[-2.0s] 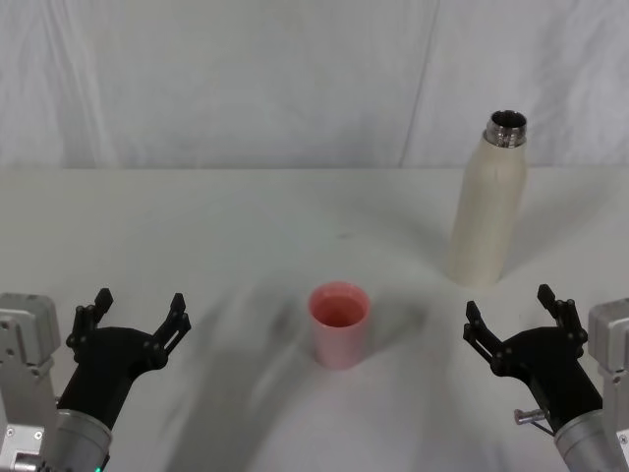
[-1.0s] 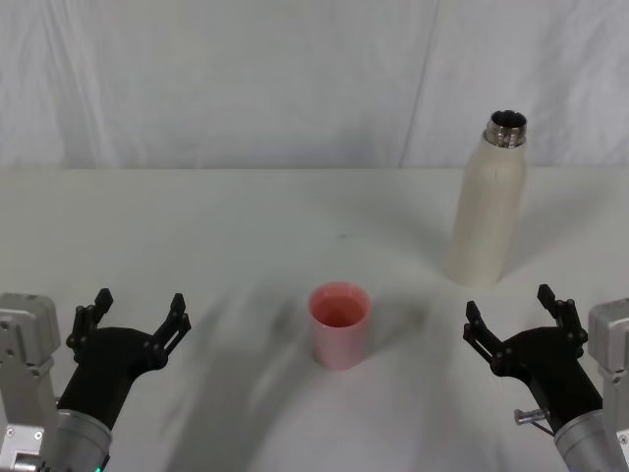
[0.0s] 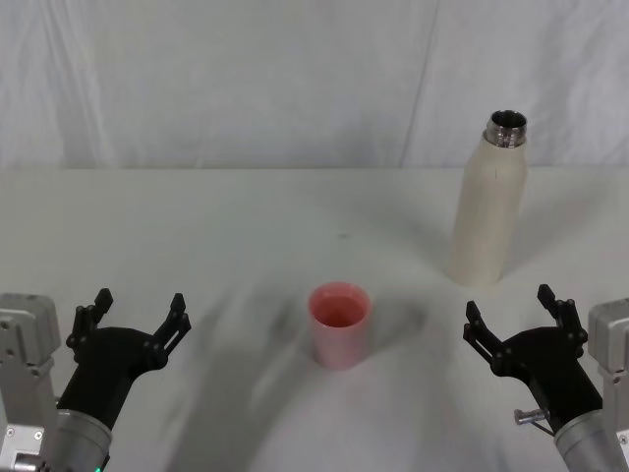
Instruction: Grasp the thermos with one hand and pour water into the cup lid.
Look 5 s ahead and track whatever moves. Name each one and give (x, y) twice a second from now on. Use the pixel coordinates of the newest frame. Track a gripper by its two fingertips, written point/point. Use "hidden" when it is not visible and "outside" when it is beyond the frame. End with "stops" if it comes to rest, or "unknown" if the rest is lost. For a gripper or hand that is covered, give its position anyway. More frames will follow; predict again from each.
robot's right gripper: (471, 300)/(539, 287) (471, 300)/(539, 287) (471, 300)/(539, 287) (471, 300)/(538, 286) (467, 287)/(533, 270) (465, 275)/(527, 257) (471, 264)/(530, 246) (467, 261)/(525, 245) (458, 263)/(513, 249) (461, 251)/(515, 239) (463, 237)/(516, 226)

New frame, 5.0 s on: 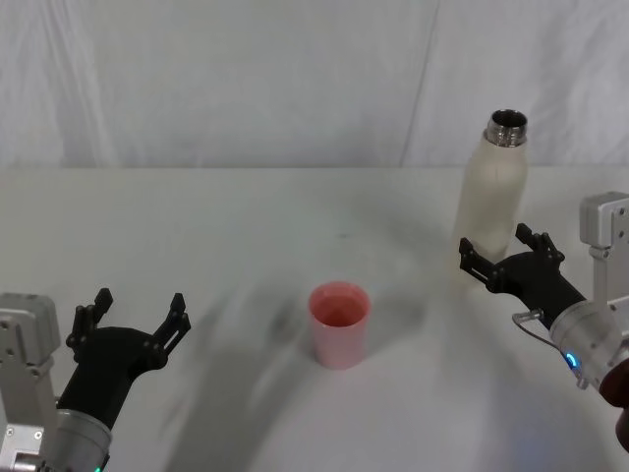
cream thermos bottle: (488, 204) (488, 203) (489, 202) (489, 202) (489, 202) (489, 202) (489, 202) (491, 199) (497, 184) (517, 159) (531, 163)
robot's right gripper: (463, 237)/(516, 226) (459, 228)/(512, 217) (457, 224)/(509, 214) (452, 218)/(504, 209) (451, 216)/(502, 207) (452, 217)/(502, 207) (453, 216)/(502, 207) (453, 216)/(502, 207) (458, 199)/(509, 188) (477, 180)/(530, 164) (492, 186)/(549, 163)

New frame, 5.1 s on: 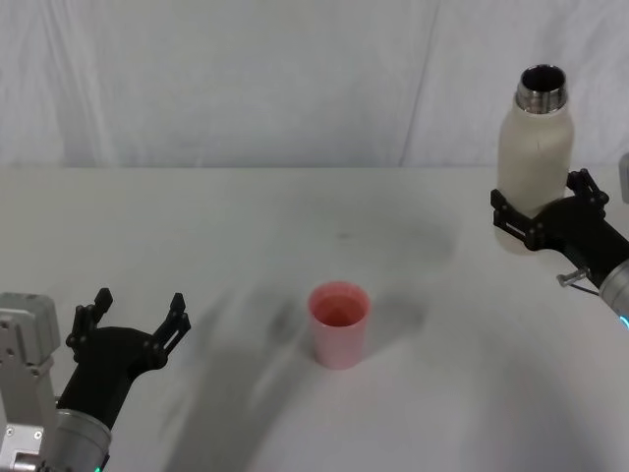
cream thermos bottle: (534, 164) (534, 189) (536, 209) (501, 246) (488, 252) (475, 252) (466, 251) (460, 249) (457, 251) (447, 248) (442, 249)
robot's right gripper: (494, 190)/(550, 165) (496, 221)/(553, 191) (502, 238)/(560, 203) (481, 275)/(529, 226) (472, 279)/(516, 228) (466, 276)/(506, 225) (462, 274)/(497, 221) (461, 269)/(492, 215) (454, 268)/(478, 213) (445, 264)/(467, 210) (442, 263)/(461, 209)

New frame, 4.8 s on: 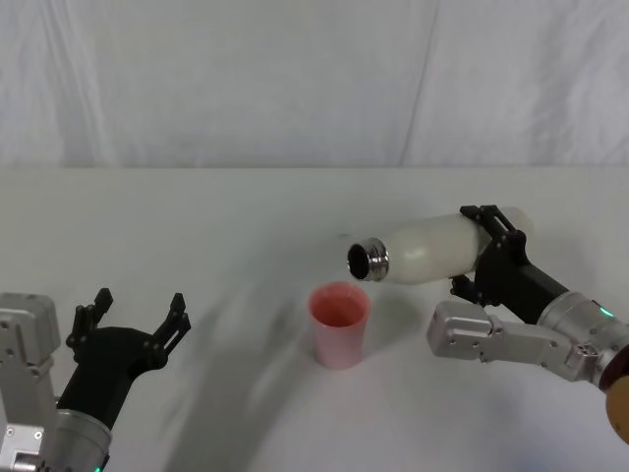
robot's right gripper: (442, 262)/(463, 208) (441, 267)/(459, 214) (442, 267)/(458, 214) (444, 262)/(458, 209) (443, 257)/(457, 205) (442, 255)/(455, 203) (441, 253)/(453, 201) stops

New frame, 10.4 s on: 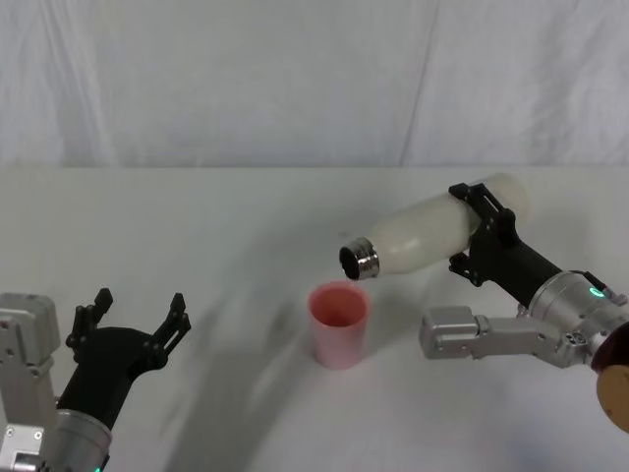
cream thermos bottle: (437, 227) (453, 203) (471, 180) (497, 166) (520, 165) (540, 177) (525, 192) (512, 202) (500, 198) (490, 197) (485, 200)
robot's right gripper: (438, 240)/(452, 188) (434, 229)/(464, 174) (449, 204)/(498, 159) (466, 191)/(521, 158) (481, 193)/(537, 168) (496, 200)/(550, 186) (485, 218)/(537, 206) (471, 222)/(521, 211) (462, 214)/(511, 202) (450, 212)/(500, 201) (448, 218)/(496, 206)

